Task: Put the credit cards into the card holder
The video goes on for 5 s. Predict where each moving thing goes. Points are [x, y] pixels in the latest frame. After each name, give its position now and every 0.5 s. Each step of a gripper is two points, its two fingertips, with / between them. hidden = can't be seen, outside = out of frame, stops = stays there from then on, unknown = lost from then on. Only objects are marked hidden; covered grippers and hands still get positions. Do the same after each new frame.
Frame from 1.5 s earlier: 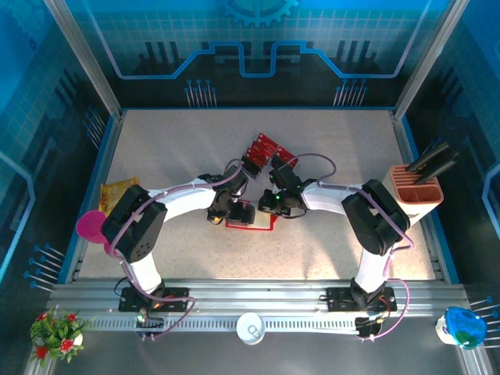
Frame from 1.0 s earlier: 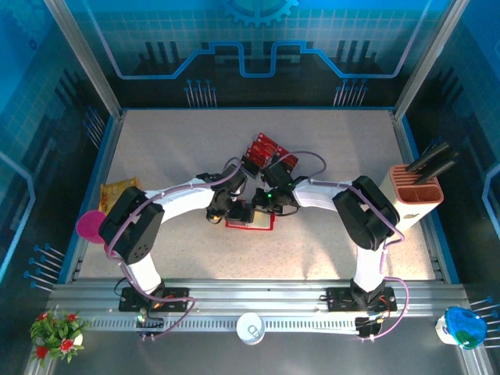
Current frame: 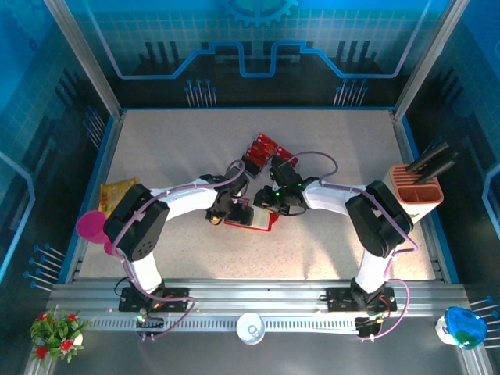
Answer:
robot's left gripper: [220, 217]/[245, 222] [220, 217]/[245, 222] [208, 204]/[234, 205] [195, 197]/[222, 193] [197, 200]/[223, 196] [200, 200]/[226, 196] [203, 201]/[228, 197] stops
robot's right gripper: [256, 204]/[265, 208] [252, 202]/[258, 205] [241, 194]/[249, 198] [227, 204]/[235, 207] [237, 190]/[245, 194] [265, 155]/[274, 157] [275, 153]/[282, 152] [278, 162]/[285, 159] [280, 165]/[283, 163] [280, 164]/[280, 164] [278, 157]/[278, 156]

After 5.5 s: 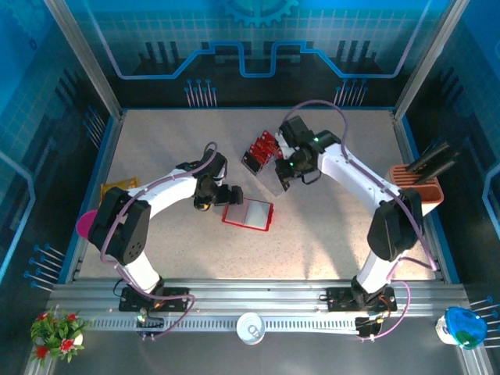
black credit card: [282, 179] [288, 186] [292, 192] [283, 198] [263, 204] [256, 203] [254, 204] [254, 206] [253, 209] [253, 212] [249, 213]
robot's left gripper: [212, 205]/[238, 202] [223, 211]/[248, 210] [231, 221]/[257, 221] [228, 215]/[255, 215] [211, 218]/[238, 217] [206, 220]/[233, 220] stops
robot's right gripper: [284, 175]/[284, 174] [297, 188]/[297, 188] [297, 189]/[298, 189] [290, 197]/[290, 197] [267, 202]/[268, 203] [260, 202]/[261, 203] [258, 203]/[258, 203] [259, 205]/[259, 205] [258, 208]/[259, 208] [259, 212]/[260, 212] [255, 213]/[255, 213]

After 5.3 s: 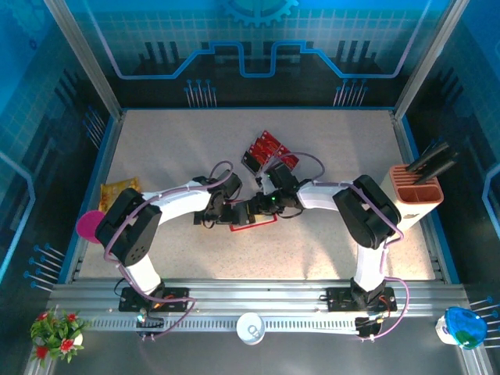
black credit card: [246, 213] [245, 213] [245, 213] [243, 213] [239, 213] [236, 213] stops
robot's left gripper: [205, 221]/[232, 221] [197, 212]/[224, 208] [196, 217]/[222, 214] [195, 218]/[221, 216] [195, 218]/[221, 215] [190, 210]/[216, 205] [190, 208]/[216, 202] [190, 208]/[216, 202] [191, 207]/[217, 201] [198, 208]/[223, 201] [212, 216]/[238, 210]
robot's right gripper: [249, 212]/[253, 212] [258, 210]/[261, 210] [255, 212]/[256, 212] [251, 214]/[252, 214] [244, 215]/[244, 215] [250, 208]/[250, 208] [246, 209]/[246, 209] [244, 209]/[244, 209] [242, 209]/[242, 209] [259, 197]/[259, 197] [263, 198]/[264, 198]

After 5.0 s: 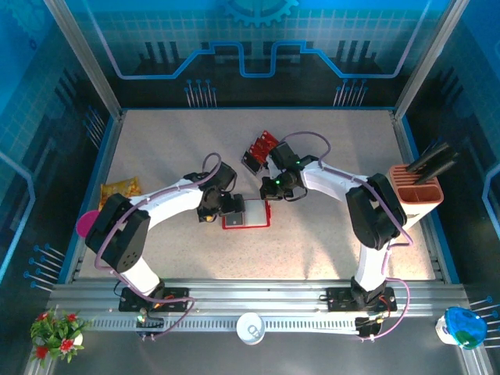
robot's left gripper: [212, 216]/[238, 210] [220, 213]/[247, 208] [222, 214]/[249, 210] [222, 215]/[249, 211] [221, 216]/[248, 213] [222, 218]/[243, 217] [221, 219]/[243, 218] [220, 219]/[241, 218] [216, 218]/[238, 217] [207, 208]/[231, 204] [200, 196]/[224, 190]
robot's right gripper: [263, 198]/[263, 198] [262, 203]/[263, 203] [261, 208]/[262, 208] [259, 208]/[259, 208] [257, 209]/[257, 209] [255, 200]/[261, 201] [251, 204]/[259, 205] [249, 205]/[257, 207] [245, 204]/[253, 207] [238, 201]/[245, 204] [229, 204]/[236, 208]

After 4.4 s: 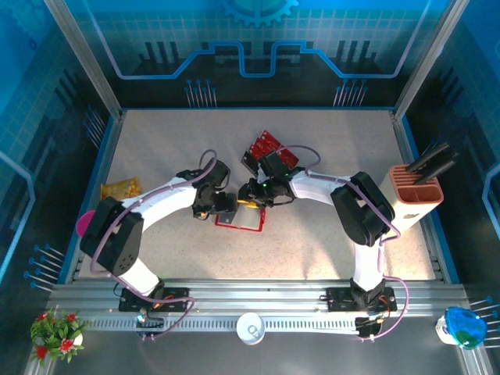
robot's left gripper: [207, 212]/[231, 209] [200, 197]/[225, 190] [199, 196]/[224, 189] [200, 197]/[225, 190] [202, 200]/[227, 193] [207, 202]/[233, 196] [216, 199]/[242, 194] [226, 208]/[252, 205] [226, 213]/[252, 211] [226, 215]/[252, 212] [226, 216]/[252, 215]
robot's right gripper: [239, 201]/[246, 204] [230, 206]/[237, 209] [234, 201]/[240, 204] [257, 208]/[266, 209] [265, 212]/[265, 212] [276, 209]/[280, 209] [271, 198]/[274, 199] [262, 206]/[263, 207] [268, 204]/[269, 204] [265, 208]/[265, 208] [261, 207]/[262, 207]

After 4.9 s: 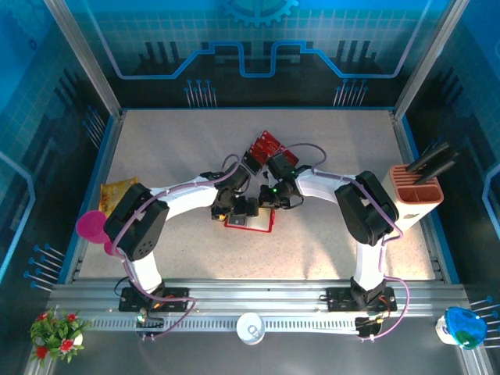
robot's left gripper: [226, 216]/[252, 214] [226, 216]/[249, 216] [226, 216]/[248, 217] [226, 216]/[249, 217] [226, 216]/[251, 217] [226, 216]/[251, 217] [226, 216]/[246, 218] [226, 216]/[246, 218] [221, 213]/[245, 213] [206, 189]/[231, 183] [201, 192]/[226, 184]
robot's right gripper: [262, 207]/[262, 207] [261, 204]/[263, 204] [263, 214]/[265, 215] [269, 211]/[270, 211] [266, 210]/[266, 210] [260, 209]/[260, 209] [258, 205]/[265, 207] [258, 208]/[266, 211] [253, 204]/[261, 207] [233, 199]/[242, 202] [228, 204]/[236, 207]

